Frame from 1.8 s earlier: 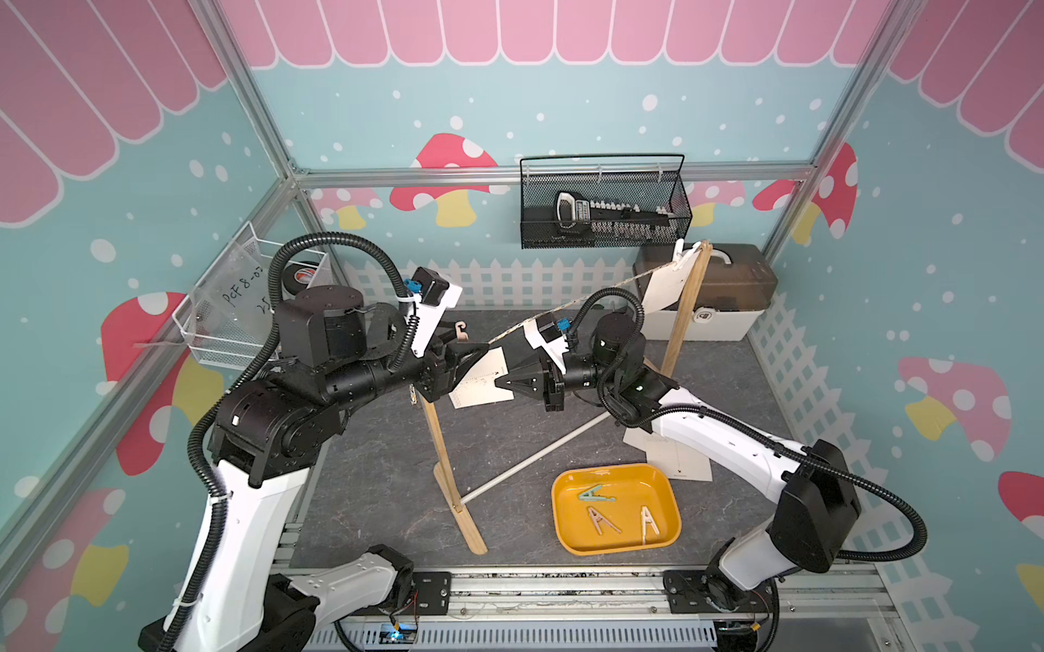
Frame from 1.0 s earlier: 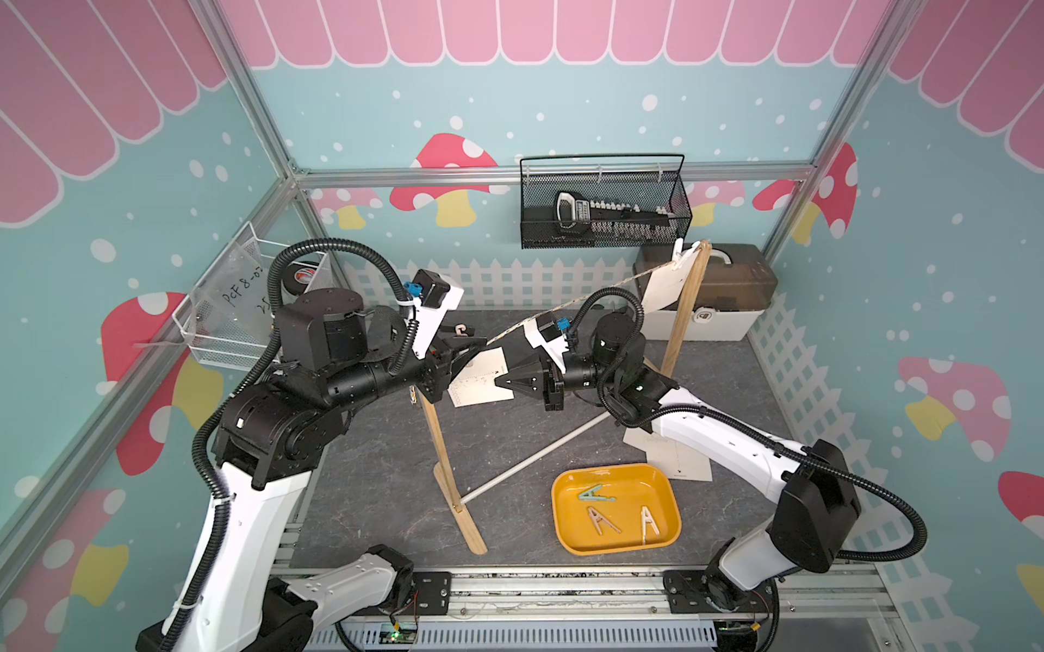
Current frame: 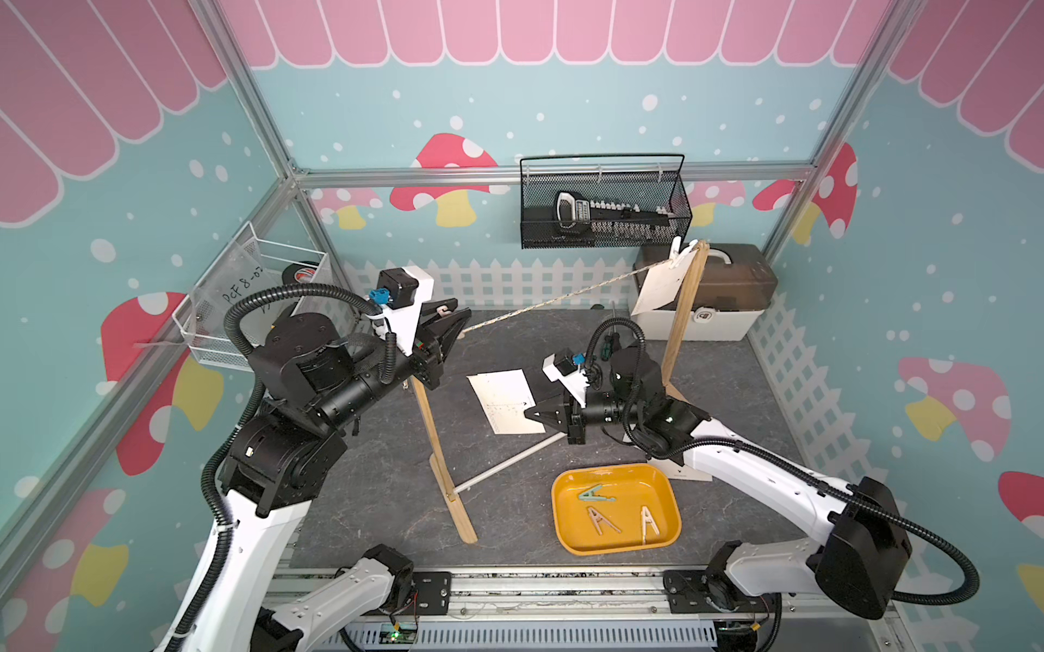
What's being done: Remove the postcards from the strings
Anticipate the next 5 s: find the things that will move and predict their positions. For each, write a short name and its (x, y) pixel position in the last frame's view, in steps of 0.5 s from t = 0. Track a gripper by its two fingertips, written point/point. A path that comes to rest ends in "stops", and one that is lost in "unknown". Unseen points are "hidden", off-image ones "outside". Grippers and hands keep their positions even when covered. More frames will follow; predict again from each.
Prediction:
cream postcard: (506, 401) (543, 414) (576, 398) (581, 393) (618, 390) (688, 416) (690, 432) (691, 448) stops
grey clothespin: (445, 310) (429, 303) (431, 302) (444, 306) (450, 298) (574, 381) (599, 413) (623, 445) (628, 487) (623, 505) (621, 507)
robot's left gripper: (458, 303)/(469, 312) (443, 292)/(454, 299) (444, 290)/(454, 297) (455, 297)/(465, 304) (466, 284)/(476, 292) (587, 377)/(592, 389) (619, 439)/(622, 450) (625, 440)/(628, 450) (634, 480)/(638, 491) (625, 450)/(642, 491) (618, 376)/(653, 416)
robot's right gripper: (525, 414)/(526, 413) (559, 427)/(559, 426) (587, 411)/(588, 411) (592, 407)/(593, 406) (625, 402)/(626, 402) (683, 427)/(684, 427) (700, 459)/(706, 467) (717, 452)/(730, 469) (731, 423)/(748, 437) (713, 374)/(733, 384) (712, 272)/(725, 285)

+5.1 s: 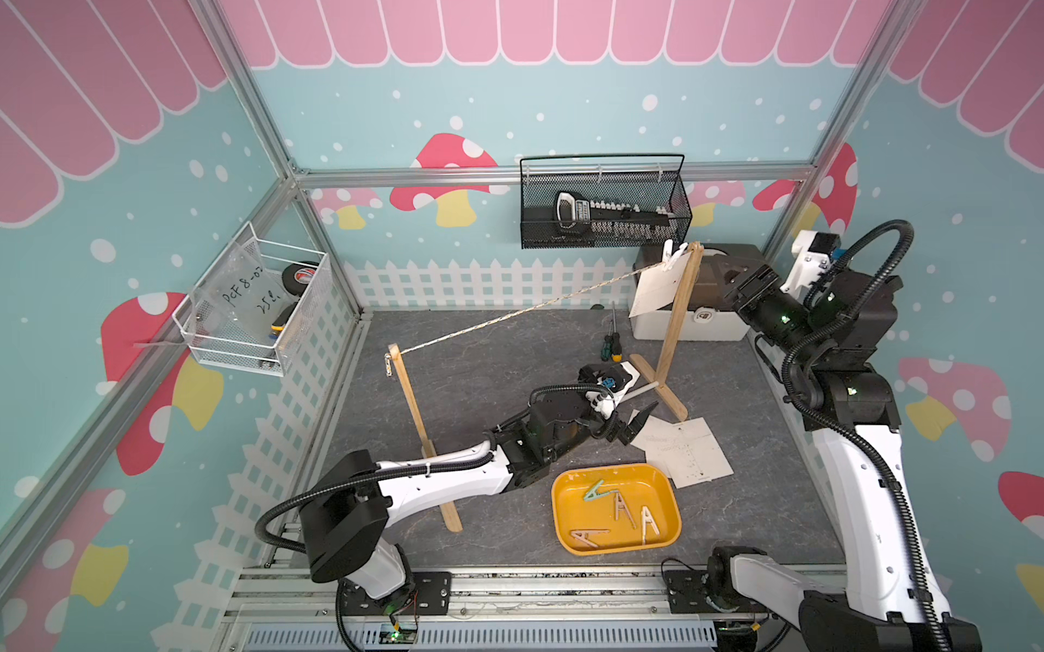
green and cream postcard: (659, 285) (659, 285) (657, 285) (657, 285) (656, 285) (651, 279) (645, 272) (642, 269) (640, 268) (639, 270) (636, 277)
robot's left gripper: (622, 366)/(657, 403) (615, 321)/(646, 343) (628, 292)/(650, 310) (638, 289)/(648, 302) (645, 293)/(647, 298) (639, 291)/(639, 292) (631, 279)/(632, 279) (628, 272)/(628, 273) (626, 270)/(626, 271) (625, 269)/(625, 270) (621, 282)/(622, 282)
robot's right gripper: (714, 256)/(725, 272) (701, 233)/(702, 259) (673, 238)/(679, 265) (672, 232)/(680, 259) (666, 236)/(674, 262) (661, 241)/(670, 267) (660, 250)/(670, 274) (659, 238)/(667, 262) (658, 251)/(663, 264) stops

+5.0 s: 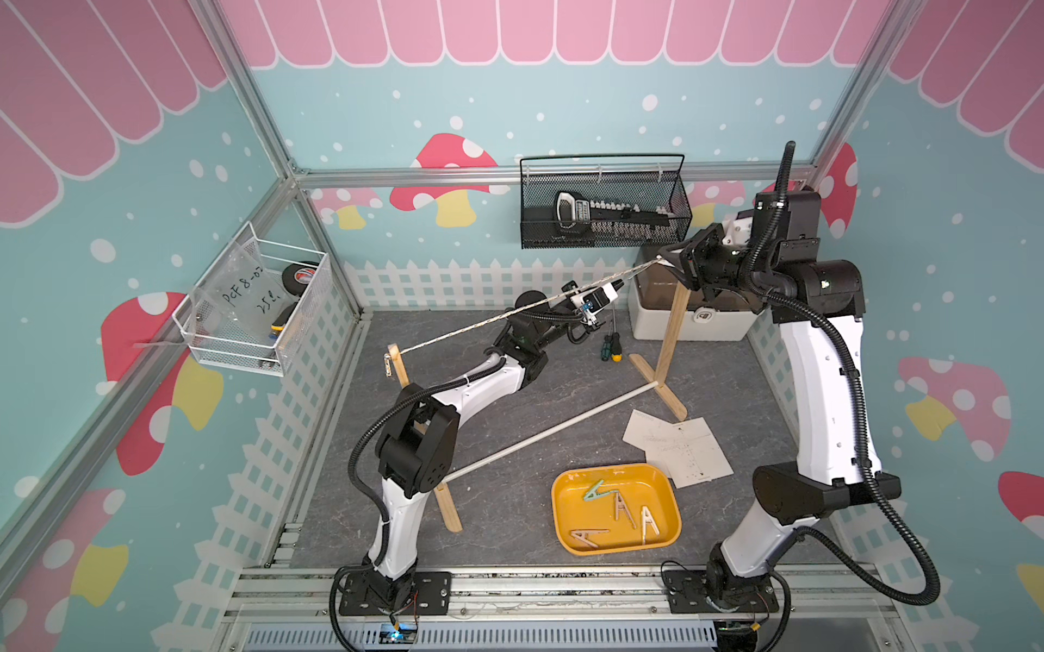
green and cream postcard: (636, 277) (641, 291) (642, 303) (628, 309) (617, 309) (615, 304) (618, 296) (601, 295) (612, 307) (668, 393) (706, 461)
white clothespin: (667, 259) (671, 256) (674, 254) (676, 251) (675, 263) (674, 274) (674, 283) (674, 280) (678, 275) (676, 267) (679, 259)
robot's left gripper: (621, 282)/(622, 282) (621, 303)/(621, 304) (623, 316)/(624, 317) (611, 324)/(612, 325) (606, 327)/(607, 328) (594, 321)/(594, 322) (598, 310)/(599, 311) (587, 299)/(588, 300) (593, 315)/(594, 316) (657, 407)/(658, 408) (696, 463)/(696, 464)
robot's right gripper: (662, 252)/(665, 260) (668, 249)/(672, 258) (668, 244)/(671, 253) (669, 244)/(672, 251) (659, 259)/(663, 262) (653, 272)/(657, 275) (662, 278)/(664, 282) (663, 272)/(664, 278) (672, 267)/(672, 273) (666, 258)/(666, 265) (669, 250)/(669, 256)

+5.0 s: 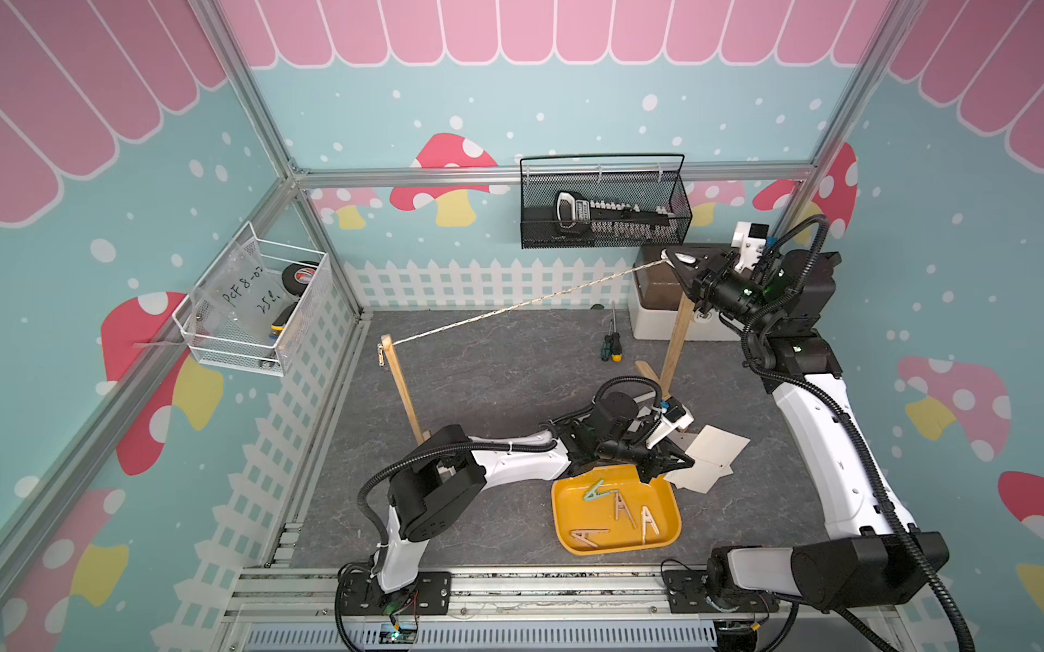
green and cream postcard: (706, 458) (711, 498) (719, 510) stops
robot's left gripper: (693, 463)/(694, 463) (692, 458)/(703, 478) (666, 423)/(684, 455) (600, 325)/(635, 354) (581, 276)/(618, 297) (594, 307)/(625, 326) (619, 348)/(652, 381) (590, 274)/(633, 297) (601, 259)/(625, 270) (608, 262)/(609, 263) (603, 257)/(604, 257)
robot's right gripper: (669, 250)/(669, 256) (669, 250)/(669, 256) (668, 255)/(668, 261) (665, 262)/(665, 268) (665, 262)/(665, 268) (665, 262)/(665, 268) (664, 262)/(664, 268) (663, 262)/(663, 268) stops

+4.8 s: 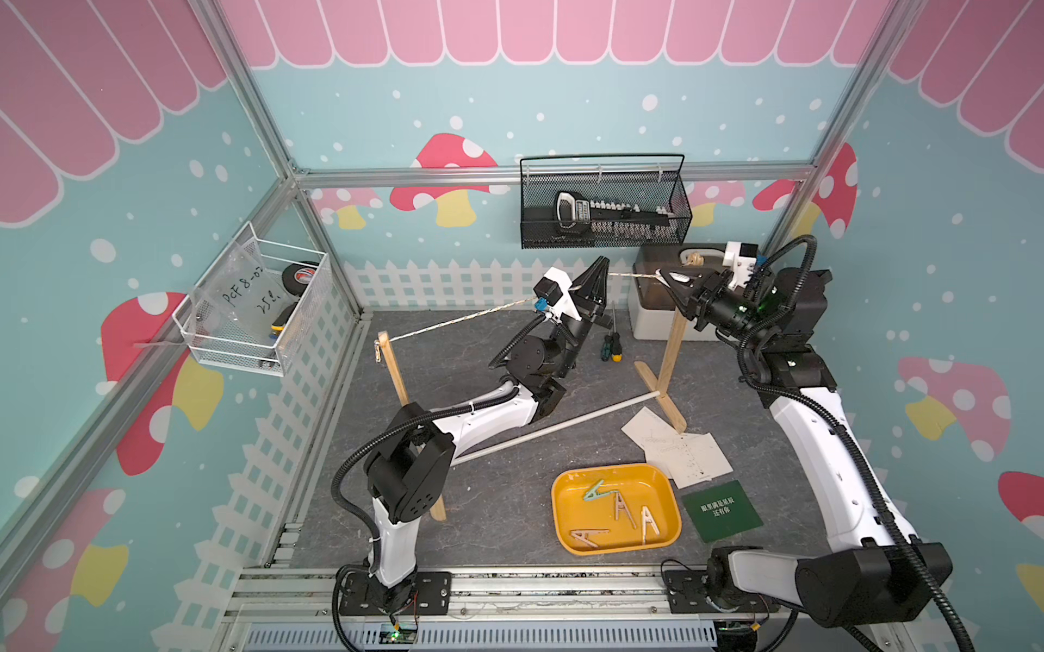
white clothespin: (672, 279) (668, 274) (659, 267) (658, 266) (656, 271) (654, 272) (654, 266) (654, 283) (654, 319) (636, 431) (610, 530)
robot's left gripper: (604, 257)/(605, 258) (602, 256)/(603, 257) (598, 254)/(600, 255) (598, 254)/(599, 255) (598, 258)/(599, 258) (598, 258)/(600, 258) (596, 261)/(600, 262) (572, 269)/(616, 287) (571, 303)/(611, 325) (568, 348)/(605, 373) (539, 364)/(581, 380)
robot's right gripper: (663, 270)/(662, 276) (662, 269)/(661, 275) (662, 261)/(661, 274) (663, 260)/(661, 273) (660, 254)/(656, 272) (654, 259)/(651, 274) (655, 260)/(653, 267) (658, 273)/(657, 278) (652, 319)/(653, 323) (620, 466)/(625, 468) (612, 464)/(637, 468)

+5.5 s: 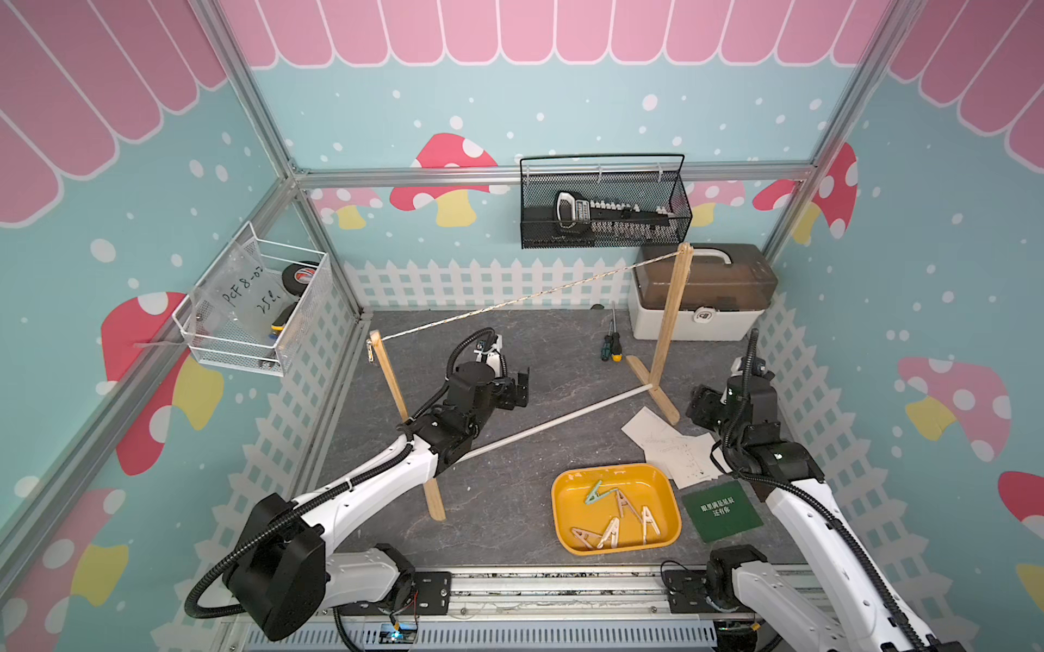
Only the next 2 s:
wooden rack with string: (532, 381) (528, 380) (520, 377) (517, 377) (501, 380)
robot's left gripper: (484, 362)/(527, 369) (458, 361)/(498, 370) (421, 362)/(463, 364) (409, 385)/(450, 385) (402, 387)/(442, 383)

